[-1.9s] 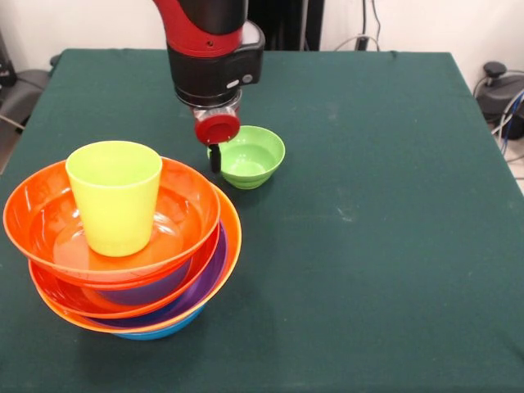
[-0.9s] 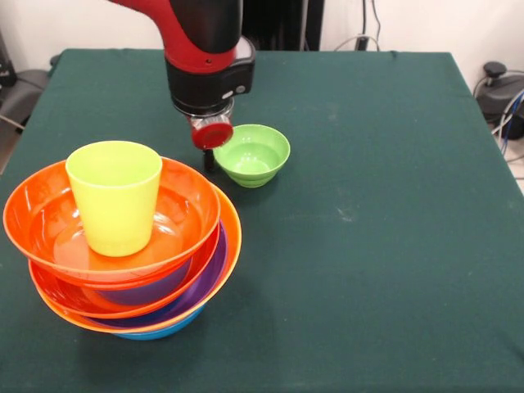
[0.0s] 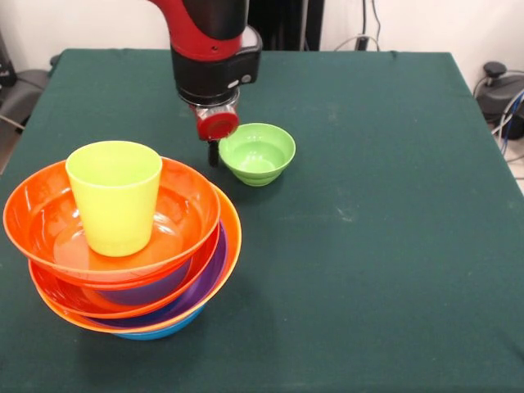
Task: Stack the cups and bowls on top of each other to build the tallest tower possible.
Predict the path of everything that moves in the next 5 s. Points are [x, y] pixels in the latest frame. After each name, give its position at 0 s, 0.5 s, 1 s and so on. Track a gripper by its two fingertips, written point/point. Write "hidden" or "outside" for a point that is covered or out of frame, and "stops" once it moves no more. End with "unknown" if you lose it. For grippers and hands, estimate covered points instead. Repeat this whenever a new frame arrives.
small green bowl: [257, 153] [257, 153] [269, 151] [297, 147] [309, 147] stops
gripper: [210, 162]/[203, 142] [216, 162]/[207, 143] [237, 171]/[228, 152] [277, 186]/[265, 167] [274, 187]/[262, 168] [270, 187]/[258, 168] [265, 200]/[251, 180] [216, 191]/[200, 172] [191, 161]/[172, 144] [213, 138]/[190, 125] [254, 132]/[229, 121]

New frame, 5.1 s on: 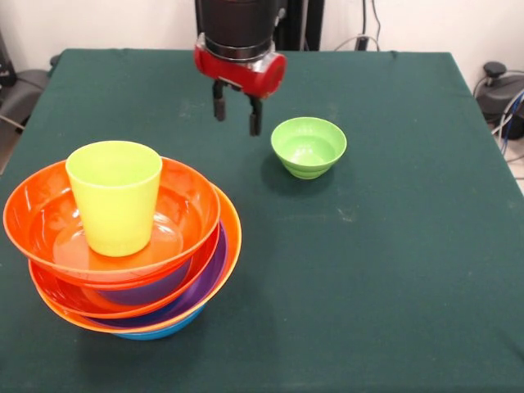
small green bowl: [309, 147] [309, 147] [308, 144] [307, 133] [309, 135] [313, 136] [320, 144] [302, 147] [277, 144] [268, 94] [252, 60]
gripper: [253, 133]/[228, 121] [274, 130]/[249, 121] [287, 133]/[261, 126] [303, 146]/[278, 141] [303, 148]/[283, 145] [303, 148]/[283, 145] [297, 146]/[294, 146] [278, 146]/[278, 146] [252, 143]/[252, 143] [246, 94]/[246, 94] [233, 61]/[233, 61]

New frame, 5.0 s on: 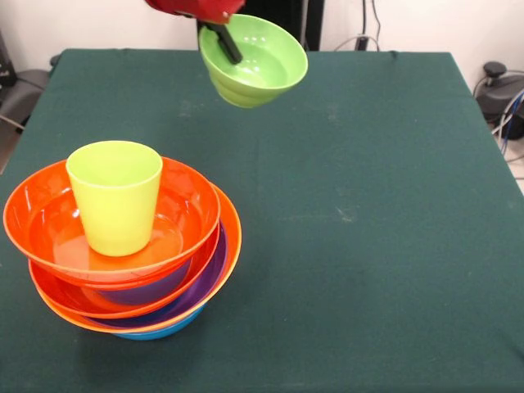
small green bowl: [252, 60] [191, 55] [106, 38] [106, 74] [111, 135] [122, 152] [121, 156] [118, 153] [114, 144] [104, 130] [93, 95]
yellow-green cup: [115, 196] [115, 196] [115, 196] [115, 196] [115, 196] [123, 198] [129, 199] [133, 199] stops
gripper: [233, 61]/[233, 61] [176, 58]/[176, 58] [94, 41]/[94, 41] [96, 77]/[96, 77] [103, 140]/[103, 140] [114, 159]/[114, 159] [111, 161]/[111, 161] [112, 156]/[112, 156] [110, 150]/[110, 150] [95, 135]/[95, 135] [78, 102]/[78, 102]

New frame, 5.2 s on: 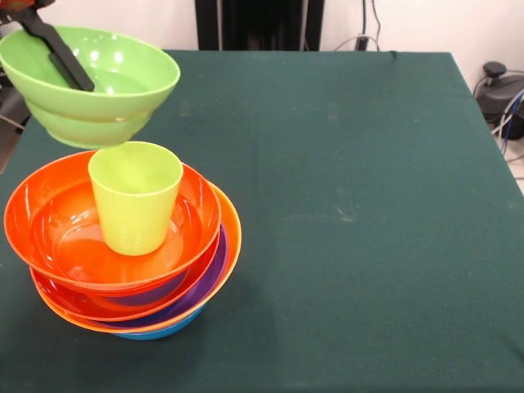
small green bowl: [90, 84] [110, 71] [112, 90] [109, 96] [118, 102] [127, 123] [138, 137] [164, 150] [191, 161] [178, 149] [204, 157]
gripper: [81, 89]/[81, 89] [100, 76]/[100, 76] [100, 98]/[100, 98] [96, 103]/[96, 103] [106, 108]/[106, 108] [115, 134]/[115, 134] [126, 146]/[126, 146] [155, 153]/[134, 152] [171, 155]/[143, 153] [155, 155]/[155, 155] [168, 154]/[140, 152]

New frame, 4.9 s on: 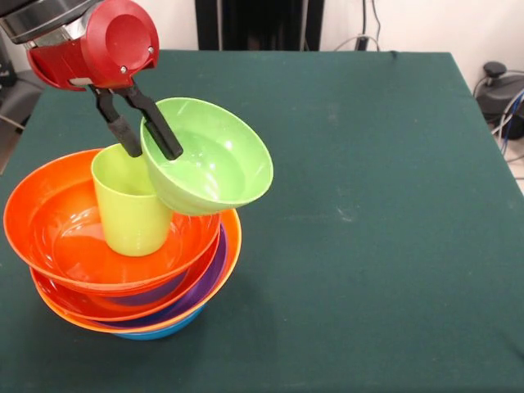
small green bowl: [205, 157] [196, 156] [175, 147] [170, 146] [151, 139] [135, 131] [152, 130] [153, 137] [165, 125] [184, 130] [201, 137]
yellow-green cup: [137, 198] [137, 198] [138, 197] [138, 197] [138, 197] [142, 196] [151, 193] [149, 198] [160, 193] [168, 194] [172, 195]
gripper: [169, 155]/[141, 153] [164, 152]/[136, 150] [149, 151]/[149, 151] [148, 149]/[148, 149] [127, 143]/[127, 143] [104, 129]/[104, 129] [128, 134]/[128, 134] [127, 142]/[127, 142] [144, 150]/[119, 147] [156, 143]/[127, 141] [145, 129]/[114, 127]

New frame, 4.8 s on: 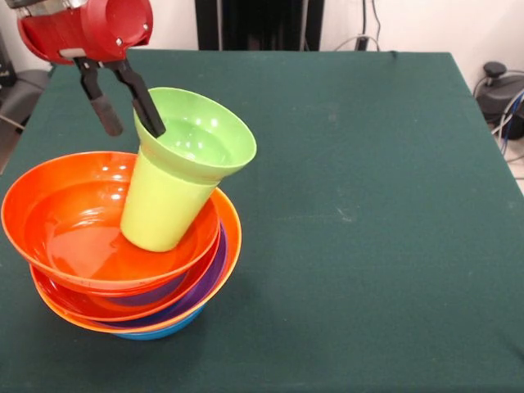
small green bowl: [192, 136] [213, 138] [233, 138] [394, 169] [456, 156] stops
yellow-green cup: [169, 196] [176, 192] [157, 190] [165, 195] [162, 192] [161, 191] [165, 194] [162, 191] stops
gripper: [152, 135]/[122, 133] [135, 123]/[103, 121] [131, 121]/[98, 119] [127, 121]/[95, 120] [131, 122]/[98, 120] [145, 112]/[109, 110] [186, 105]/[144, 102] [163, 129]/[121, 124] [144, 146]/[104, 140] [163, 147]/[124, 141] [176, 147]/[137, 141]

